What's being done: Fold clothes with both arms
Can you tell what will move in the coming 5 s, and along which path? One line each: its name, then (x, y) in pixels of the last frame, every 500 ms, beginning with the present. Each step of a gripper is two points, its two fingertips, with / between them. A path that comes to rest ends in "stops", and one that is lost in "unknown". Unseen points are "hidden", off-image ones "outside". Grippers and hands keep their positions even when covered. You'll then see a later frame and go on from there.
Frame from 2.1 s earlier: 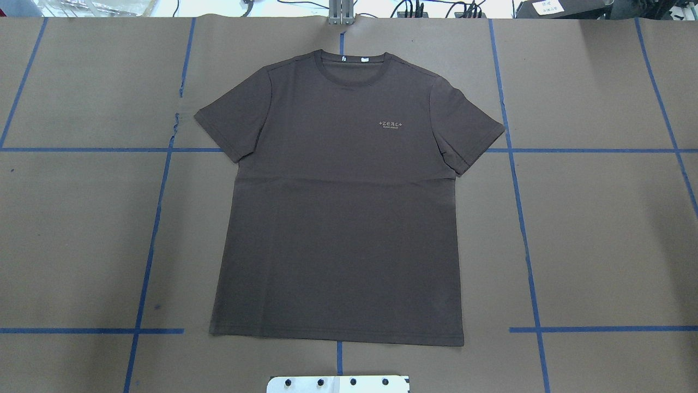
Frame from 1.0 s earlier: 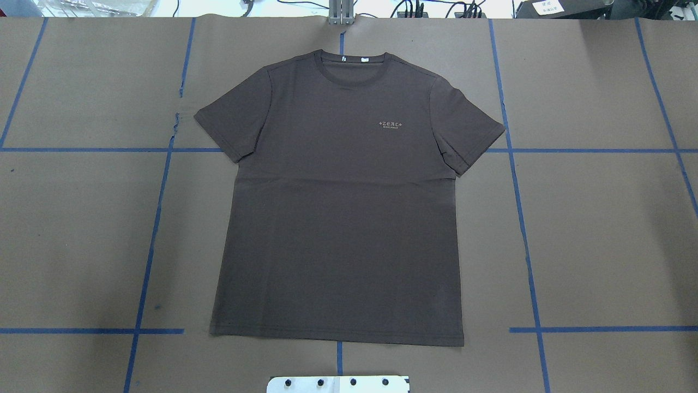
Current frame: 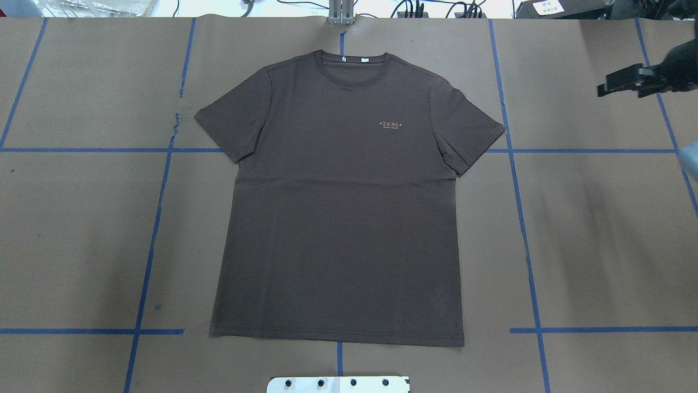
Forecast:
robot's left gripper: outside outside outside outside outside outside outside outside outside outside/(5, 75) (97, 71)/(131, 83)
robot's right gripper: (600, 92)/(638, 93) (504, 100)/(539, 102) (492, 121)/(523, 122) (487, 129)/(516, 129) (483, 128)/(507, 127) (493, 125)/(494, 125) (462, 107)/(463, 107) (406, 105)/(408, 106) (385, 101)/(410, 109) (443, 82)/(482, 86) (556, 80)/(594, 77)

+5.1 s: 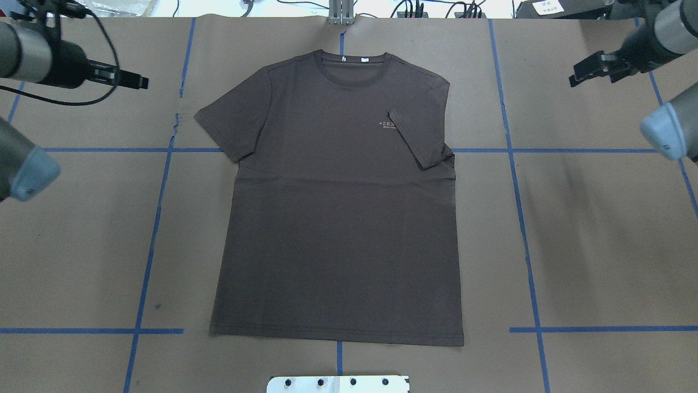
robot's left gripper: (112, 74)/(145, 84) (179, 94)/(204, 95) (187, 106)/(211, 106) (193, 117)/(215, 118) (206, 117)/(210, 117) (216, 111)/(217, 111) (252, 105)/(253, 105) (286, 115)/(287, 115) (279, 115)/(298, 115) (249, 128)/(288, 131) (239, 181)/(279, 187)
robot's right gripper: (568, 82)/(606, 78) (621, 99)/(658, 93) (626, 102)/(663, 96) (627, 104)/(664, 98) (627, 104)/(664, 98) (627, 104)/(664, 97) (628, 104)/(665, 98) (627, 103)/(664, 97) (622, 100)/(660, 95) (564, 137)/(603, 139) (485, 228)/(527, 237)

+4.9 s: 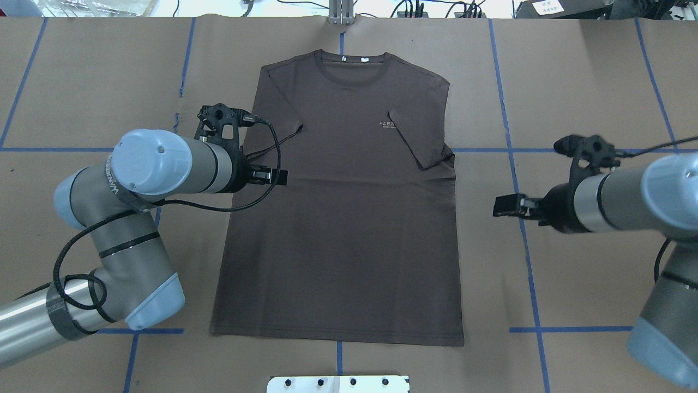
robot's left gripper: (241, 173)/(281, 179) (214, 247)/(255, 251) (205, 305)/(229, 304) (204, 320)/(225, 319) (206, 326)/(222, 326) (211, 328)/(220, 328) (217, 329)/(217, 329) (219, 329)/(219, 329) (220, 323)/(220, 323) stops
robot's right gripper: (494, 214)/(536, 222) (462, 287)/(504, 299) (458, 302)/(500, 313) (457, 302)/(499, 314) (458, 302)/(500, 314) (458, 302)/(500, 313) (458, 302)/(499, 314) (458, 305)/(487, 317) (457, 323)/(481, 333) (453, 334)/(471, 341) (450, 336)/(465, 342)

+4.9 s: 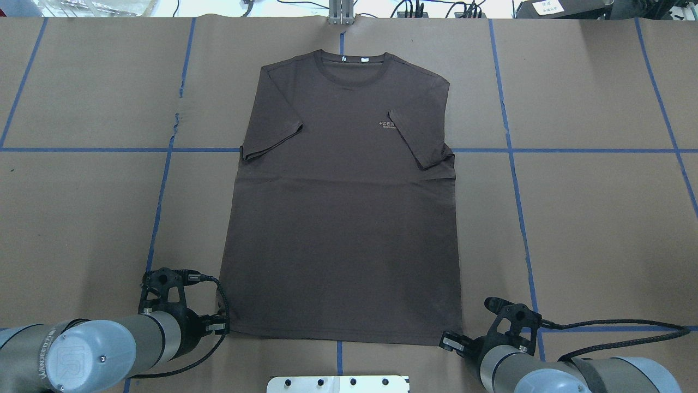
dark brown T-shirt: (342, 203) (342, 203) (343, 204) (346, 221) (349, 231) (347, 209) (346, 187) (345, 173) (345, 171) stops
robot's left gripper: (220, 318)/(220, 318) (220, 318)/(220, 318) (217, 318)/(218, 318) (189, 352)/(189, 352) (202, 287)/(202, 287) (210, 195)/(211, 195) (225, 139)/(225, 139) (245, 114)/(245, 114) (242, 118)/(242, 118) (239, 119)/(240, 119) (219, 118)/(240, 124)
robot's right gripper: (450, 336)/(465, 342) (457, 339)/(458, 339) (465, 337)/(465, 337) (495, 344)/(496, 344) (502, 296)/(504, 297) (488, 202)/(489, 202) (468, 141)/(468, 142) (445, 114)/(446, 114) (452, 116)/(452, 116) (455, 115)/(457, 116) (444, 106)/(474, 115)

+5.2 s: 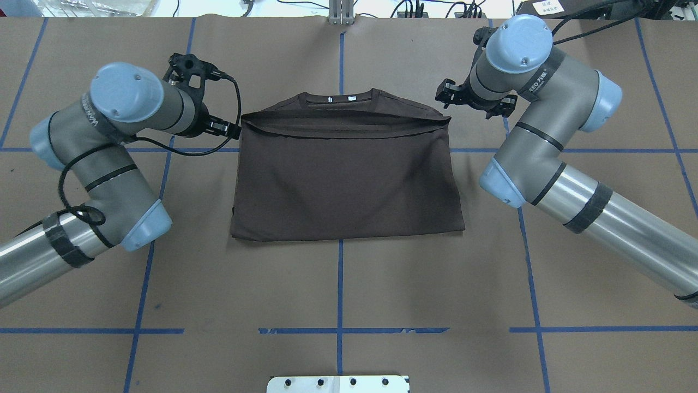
dark brown T-shirt: (347, 168) (347, 168) (347, 168) (346, 168) (346, 167) (327, 163) (297, 157) (282, 134) (275, 129) stops
robot's left gripper: (200, 124)/(233, 134) (196, 188)/(232, 193) (222, 234)/(240, 233) (231, 242)/(244, 241) (237, 241)/(237, 241) (204, 202)/(204, 202) (177, 112)/(178, 112) (183, 57)/(183, 57) (165, 57)/(186, 63) (159, 62)/(194, 72) (160, 63)/(196, 73)
robot's right gripper: (448, 106)/(485, 115) (453, 108)/(492, 117) (454, 108)/(493, 117) (455, 108)/(494, 117) (455, 109)/(495, 117) (455, 109)/(494, 118) (451, 109)/(490, 118) (437, 114)/(476, 125) (402, 126)/(438, 138) (362, 129)/(382, 138) (351, 141)/(370, 148)

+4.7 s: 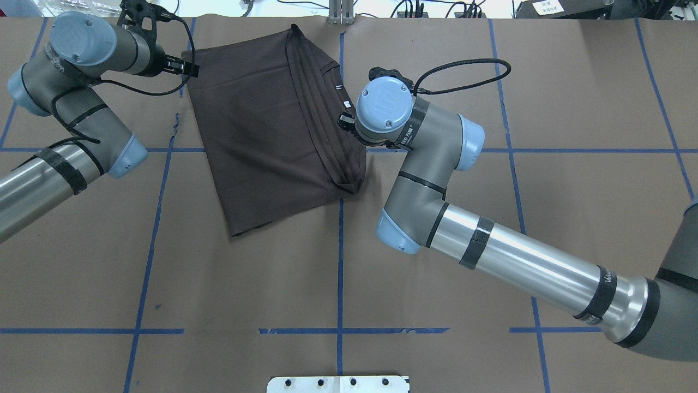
dark brown T-shirt: (275, 129) (275, 129) (275, 129) (275, 129) (276, 130) (278, 131) (287, 140) (309, 163) (337, 192) (342, 198) (342, 198)
robot's right gripper: (357, 133)/(377, 142) (349, 144)/(367, 151) (348, 149)/(364, 155) (351, 151)/(368, 157) (353, 152)/(367, 157) (360, 154)/(360, 154) (365, 159)/(365, 159) (397, 220)/(398, 220) (413, 253)/(423, 254) (388, 269)/(425, 269) (383, 285)/(406, 277)

